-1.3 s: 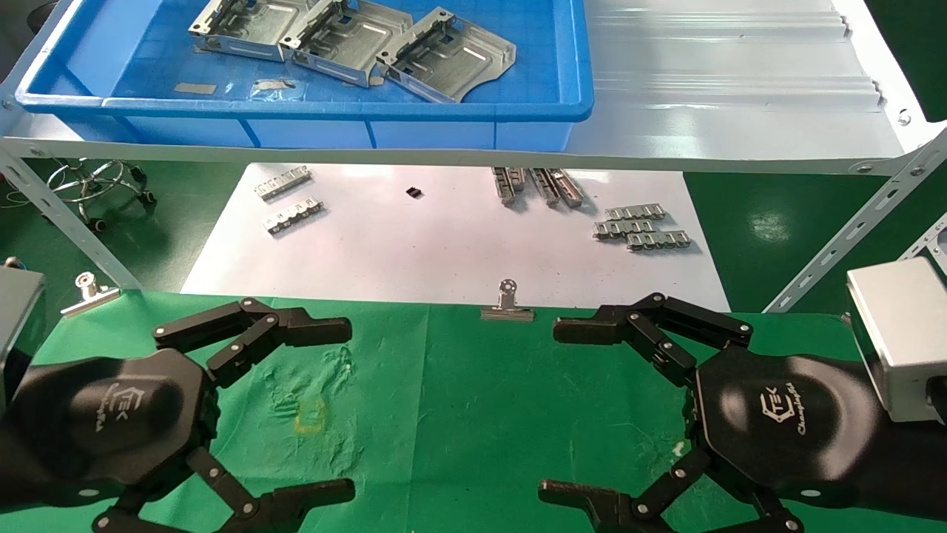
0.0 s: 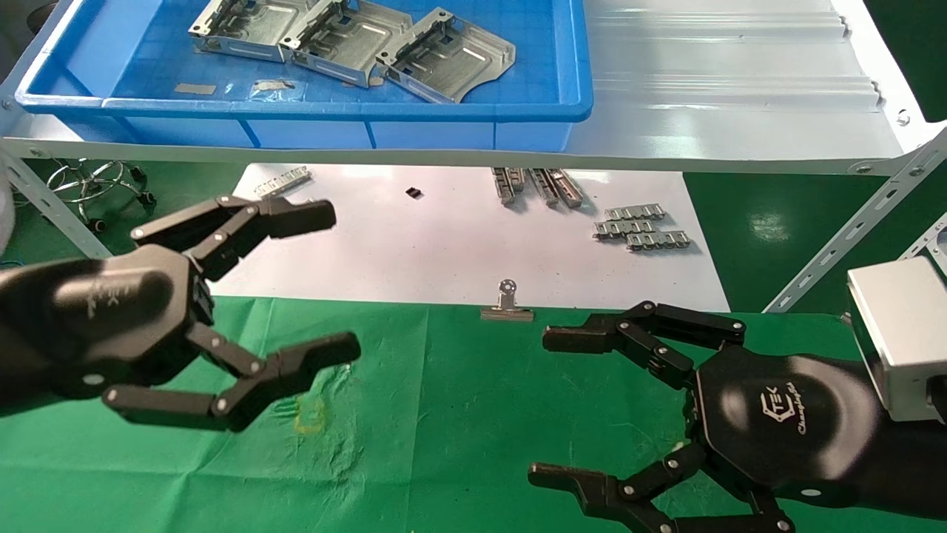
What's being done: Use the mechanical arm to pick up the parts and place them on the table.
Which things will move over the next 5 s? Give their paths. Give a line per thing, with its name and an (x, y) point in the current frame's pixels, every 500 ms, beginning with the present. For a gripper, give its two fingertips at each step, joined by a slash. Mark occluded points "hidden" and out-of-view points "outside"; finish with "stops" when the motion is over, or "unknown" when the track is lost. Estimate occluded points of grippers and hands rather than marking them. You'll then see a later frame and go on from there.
silver metal bracket: (348, 38) (348, 38) (348, 38) (348, 38) (348, 37) (348, 36) (344, 20) (318, 3) (292, 60) (297, 230) (300, 427)
robot's left gripper: (337, 352)/(321, 248) (367, 181)/(328, 116) (361, 66)/(312, 24) (364, 37)/(313, 3) (351, 34)/(304, 6) (339, 40)/(311, 24) (323, 22)/(313, 17) outside outside (284, 228)/(282, 214) (298, 409)/(299, 397)
robot's right gripper: (497, 485)/(507, 349) (484, 453)/(492, 371) (480, 422)/(482, 397) (480, 413)/(481, 405) stops

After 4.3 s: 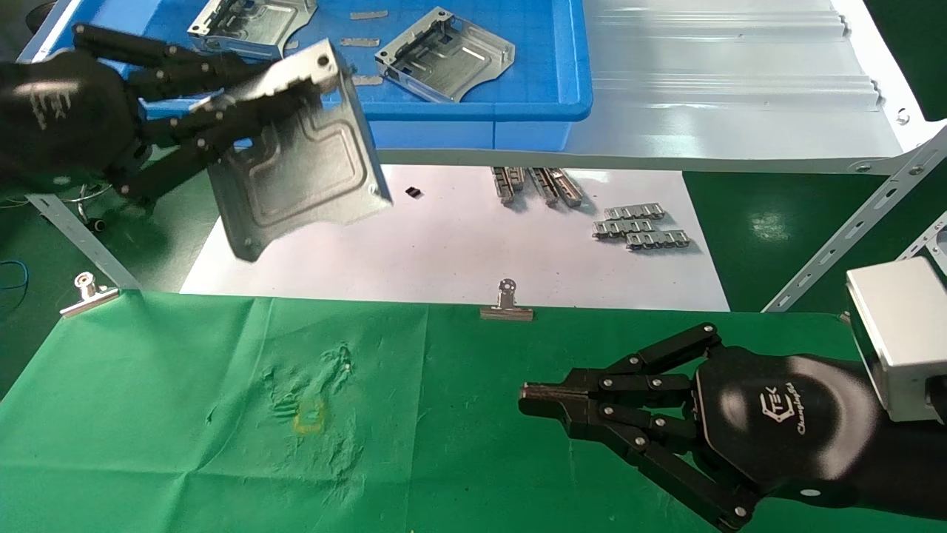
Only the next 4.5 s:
silver metal bracket: (296, 151) (299, 348) (301, 455) (303, 425) (314, 409) stops
robot's left gripper: (276, 123)/(272, 108) (295, 362)/(295, 350) (302, 414)/(303, 404) (309, 395)/(309, 386) (309, 385)/(310, 370) (312, 386)/(309, 343) (317, 394)/(309, 320) (320, 407)/(312, 316) (320, 444)/(317, 334) (317, 509)/(324, 372)
robot's right gripper: (480, 413)/(481, 406) (480, 413)/(481, 406) (480, 413)/(481, 406) (480, 413)/(481, 406) (480, 413)/(481, 406) (480, 413)/(481, 406) (480, 424)/(483, 396) (485, 456)/(492, 370) (497, 486)/(507, 349) (503, 496)/(513, 343)

